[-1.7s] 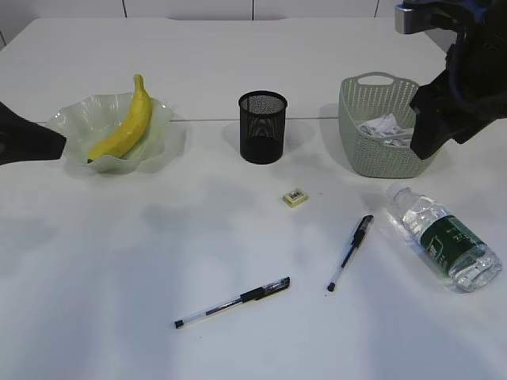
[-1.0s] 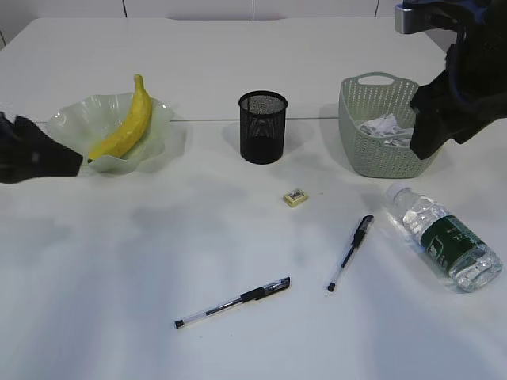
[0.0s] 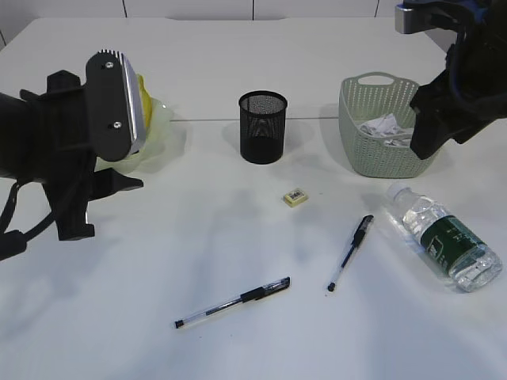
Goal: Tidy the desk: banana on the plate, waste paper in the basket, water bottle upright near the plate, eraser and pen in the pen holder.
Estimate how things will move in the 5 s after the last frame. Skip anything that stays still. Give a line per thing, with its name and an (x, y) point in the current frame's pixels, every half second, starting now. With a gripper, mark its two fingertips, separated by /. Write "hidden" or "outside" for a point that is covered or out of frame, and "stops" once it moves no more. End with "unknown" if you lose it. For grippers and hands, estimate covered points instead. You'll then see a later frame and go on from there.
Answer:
robot's left gripper: (132, 153)/(136, 181) (186, 123)/(193, 151) (192, 127)/(206, 151) (190, 166)/(213, 199) (188, 170)/(213, 202) (187, 166)/(212, 196) (179, 170)/(204, 196) (174, 165)/(198, 186) (167, 158)/(188, 173) (176, 155)/(195, 169) (197, 156)/(211, 169)
robot's right gripper: (421, 151)/(452, 138) (419, 160)/(450, 147) (407, 167)/(437, 154) (405, 178)/(437, 163) (404, 191)/(437, 178) (389, 194)/(419, 181) (381, 198)/(410, 187) (392, 204)/(421, 192) (382, 218)/(411, 208) (382, 208)/(407, 199) (381, 209)/(405, 201)

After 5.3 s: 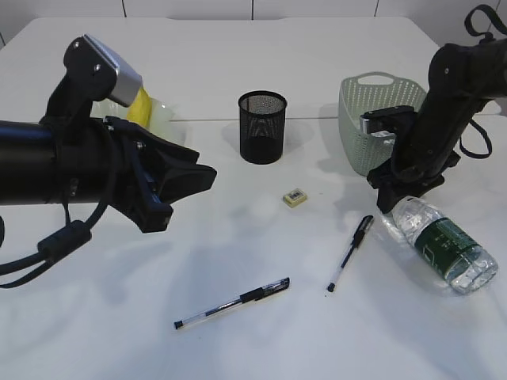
clear water bottle with green label: (440, 240) (442, 240) (453, 216) (457, 173) (443, 117) (409, 81) (366, 52) (323, 23) (301, 8) (259, 10) (219, 18)
robot's left gripper: (196, 163)/(209, 177) (196, 164)/(209, 178) (191, 158)/(214, 183) (183, 125)/(213, 156) (160, 66)/(194, 99) (166, 49)/(200, 78) (165, 43)/(199, 69) (166, 31)/(200, 52) outside/(204, 14) outside outside
robot's right gripper: (384, 209)/(402, 202) (387, 208)/(401, 204) (394, 186)/(408, 181) (403, 130)/(418, 125) (384, 54)/(397, 49) (338, 15)/(349, 7) outside outside outside outside outside

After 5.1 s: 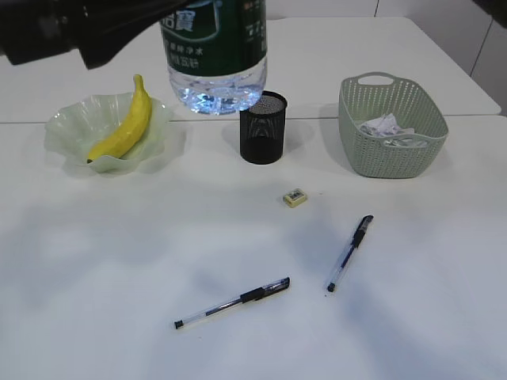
clear water bottle with green label: (215, 19) (220, 21) (220, 21) (220, 22) (219, 23) (218, 24) (217, 33) (215, 38) (198, 38) (155, 31) (97, 31)
robot's left gripper: outside outside outside outside outside outside outside outside/(244, 10) (202, 8)/(226, 29) (158, 3)/(185, 19) (83, 18)/(111, 27)

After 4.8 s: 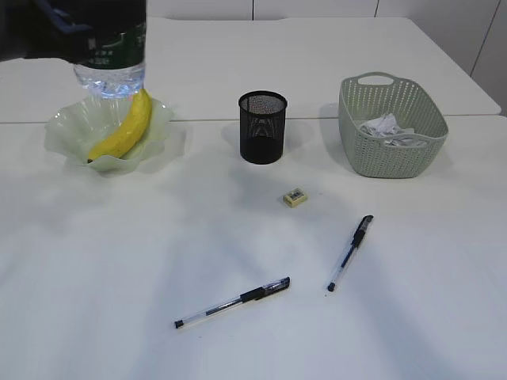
clear water bottle with green label: (110, 20) (78, 47) (46, 75) (60, 97) (50, 100) (52, 113) (59, 132) (67, 150) (75, 148) (82, 146) (87, 149)
robot's left gripper: outside/(135, 4) (60, 59)/(90, 67) (43, 76)/(75, 82) (60, 103)/(89, 107) (43, 102)/(72, 104) (63, 121)/(90, 123) (71, 155)/(96, 157) (60, 154)/(86, 155) (69, 146)/(93, 147) (79, 146)/(102, 147) (85, 147)/(112, 150)
robot's right gripper: outside outside outside (391, 35)/(421, 23) (415, 94)/(447, 83) (415, 110)/(448, 99) (416, 111)/(448, 101) stops

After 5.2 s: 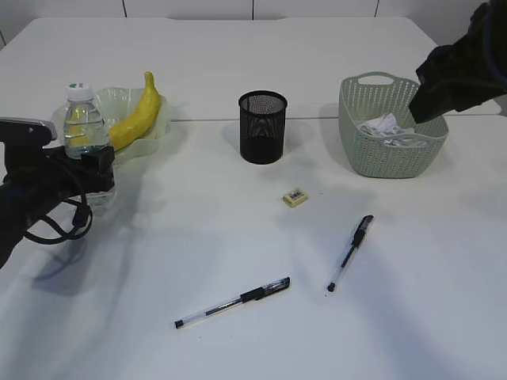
robot's left gripper: (84, 150)/(111, 153) (80, 154)/(115, 158) (74, 160)/(110, 164) (60, 166)/(99, 171) (37, 142)/(79, 147) outside/(46, 112) outside/(3, 102) outside outside outside outside/(19, 146)
robot's right gripper: (418, 114)/(450, 104) (417, 113)/(450, 104) (417, 113)/(450, 104) (416, 111)/(449, 102) (422, 119)/(455, 109) (430, 130)/(463, 118) (398, 137)/(426, 127) (356, 158)/(380, 148) (312, 170)/(333, 159) (304, 189)/(323, 178) (299, 192)/(317, 181)

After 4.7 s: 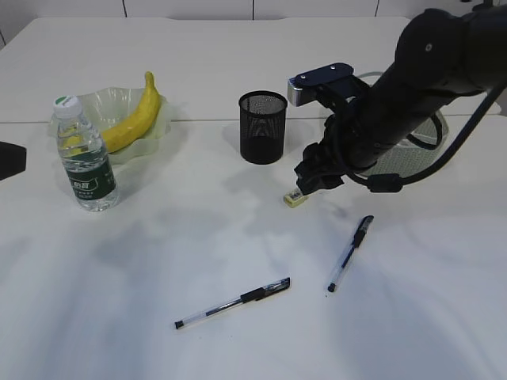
robot's left gripper: outside/(14, 159) outside/(23, 151) outside/(34, 184) outside/(31, 189) outside/(31, 190) outside/(31, 190) outside/(29, 196) outside/(28, 197) outside/(27, 198) stops
robot's right gripper: (301, 188)/(320, 177) (297, 191)/(315, 181) (280, 191)/(299, 179) (273, 199)/(292, 187) (281, 198)/(300, 185) (284, 209)/(302, 197) (280, 199)/(299, 187) (284, 205)/(305, 188) (282, 207)/(302, 189) (277, 207)/(296, 192) (279, 206)/(293, 196)

